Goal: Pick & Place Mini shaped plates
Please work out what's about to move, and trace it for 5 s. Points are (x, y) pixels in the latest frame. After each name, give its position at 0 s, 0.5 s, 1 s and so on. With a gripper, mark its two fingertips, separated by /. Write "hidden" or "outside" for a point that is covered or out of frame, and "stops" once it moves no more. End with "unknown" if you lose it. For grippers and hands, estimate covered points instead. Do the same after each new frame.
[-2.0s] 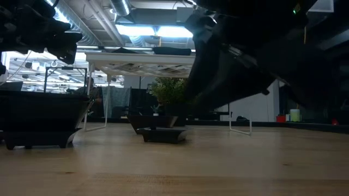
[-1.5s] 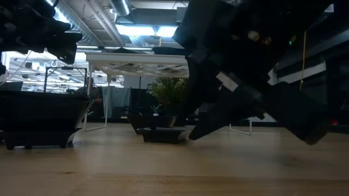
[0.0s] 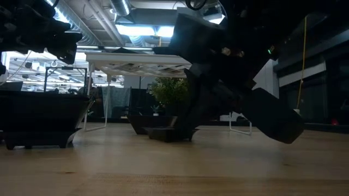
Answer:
small black square plate: (170, 134) (158, 117) (146, 100) (147, 109) (152, 124) (152, 136) (152, 136) (152, 136) (151, 136) (150, 130) (142, 94)
robot's right gripper: (175, 121)/(175, 121) (162, 110)/(162, 110) (140, 70)/(140, 70) (140, 61)/(140, 61) (144, 96)/(144, 96) (145, 113)/(145, 111) (145, 118)/(147, 110) (143, 130)/(145, 119) (145, 125)/(145, 124) (143, 119)/(143, 118) (139, 92)/(139, 91)

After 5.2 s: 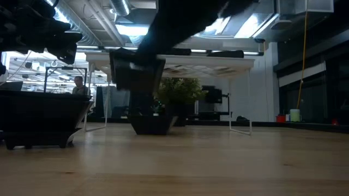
small black square plate: (137, 71) (122, 21) (119, 18) (125, 37) (126, 44) (126, 45) (126, 46) (127, 47) (127, 47) (126, 48) (125, 51)
robot's right gripper: (133, 51)/(133, 51) outside (122, 7)/(122, 7) (133, 29)/(133, 29) (131, 32)/(131, 32) (132, 35)/(131, 35) (132, 37)/(132, 36) (135, 40)/(132, 36) (134, 39)/(132, 37) (132, 38)/(132, 37) (132, 43)/(131, 43)

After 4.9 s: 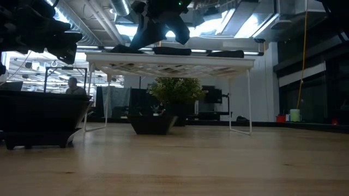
robot's right gripper: (132, 43)/(131, 43) (133, 45)/(131, 42) (135, 43)/(132, 39) (138, 20)/(135, 17) (156, 9)/(155, 8) (171, 47)/(171, 46) (168, 86)/(169, 84) (150, 101)/(151, 98) (146, 105)/(152, 91) (142, 107)/(148, 96) (142, 115)/(148, 105)

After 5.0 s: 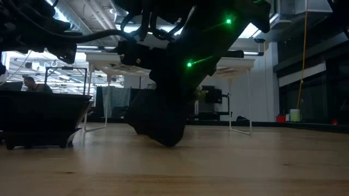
black angular bowl: (152, 124) (152, 124) (152, 124) (152, 124) (152, 124) (153, 124) (155, 118) (161, 84) (167, 50) (168, 7) (166, 10)
robot's right gripper: (142, 115)/(148, 105) (144, 112)/(147, 107) (138, 108)/(143, 99) (139, 116)/(148, 102) (143, 121)/(149, 113) (146, 115)/(147, 114) (154, 115)/(154, 115) (153, 96)/(153, 96) (171, 37)/(171, 37) outside outside

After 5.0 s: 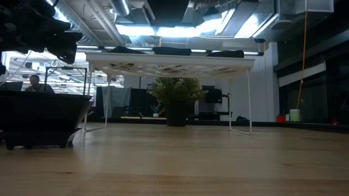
black angular bowl: (166, 10) (169, 35) (169, 41) (171, 47) (171, 51) stops
robot's right gripper: outside (172, 25)/(172, 25) (171, 29)/(171, 29) (171, 39)/(172, 39) (171, 38)/(172, 38) (177, 25)/(177, 26) (221, 16)/(218, 18) outside outside outside (311, 14)/(298, 19)

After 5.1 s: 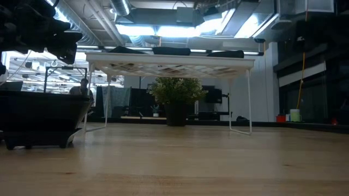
black shallow dish: (40, 101) (40, 101) (40, 101) (40, 101) (40, 101) (40, 101) (40, 101) (40, 101) (40, 101) (58, 95) (75, 88)
black planter with footed base: (39, 120) (39, 120) (39, 120) (39, 120) (39, 120) (39, 120) (39, 120) (39, 120) (39, 120) (55, 120) (71, 119)
robot's left gripper: (80, 35)/(70, 26) (80, 34)/(70, 26) (82, 34)/(71, 25) (78, 11)/(66, 0) (85, 11)/outside outside (14, 64)/outside (25, 90)/outside (25, 92)/outside (28, 91)/(27, 91) (45, 71)/(45, 71)
robot's right gripper: (310, 18)/(297, 22) (305, 33)/(293, 35) stops

